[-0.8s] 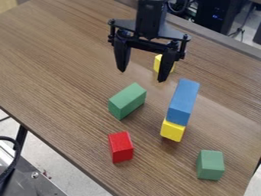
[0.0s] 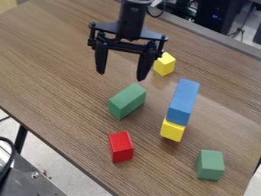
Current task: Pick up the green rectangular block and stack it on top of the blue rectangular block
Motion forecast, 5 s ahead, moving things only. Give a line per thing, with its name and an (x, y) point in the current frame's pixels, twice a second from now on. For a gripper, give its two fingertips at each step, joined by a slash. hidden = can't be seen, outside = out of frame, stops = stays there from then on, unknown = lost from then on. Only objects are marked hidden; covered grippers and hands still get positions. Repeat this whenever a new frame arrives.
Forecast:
green rectangular block: (127, 101) (127, 101) (127, 101) (127, 101) (127, 101) (131, 104) (140, 95) (151, 71) (147, 64) (239, 90) (238, 94)
black robot gripper: (101, 74)/(140, 81) (109, 74)/(140, 84) (113, 77)/(139, 89) (109, 86)/(136, 99) (111, 93)/(137, 107) (120, 96)/(141, 109) (130, 89)/(152, 100) (138, 69)/(167, 78) (132, 62)/(164, 72) (225, 83)/(245, 92) (222, 89)/(252, 98)

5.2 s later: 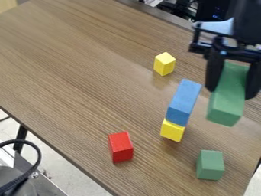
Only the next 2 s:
green rectangular block: (228, 94) (215, 87) (205, 77) (198, 79) (191, 81)
black robot gripper: (210, 91)/(248, 99) (197, 85)/(234, 93) (189, 74)/(223, 81) (183, 76)/(216, 82) (177, 77)/(208, 84)

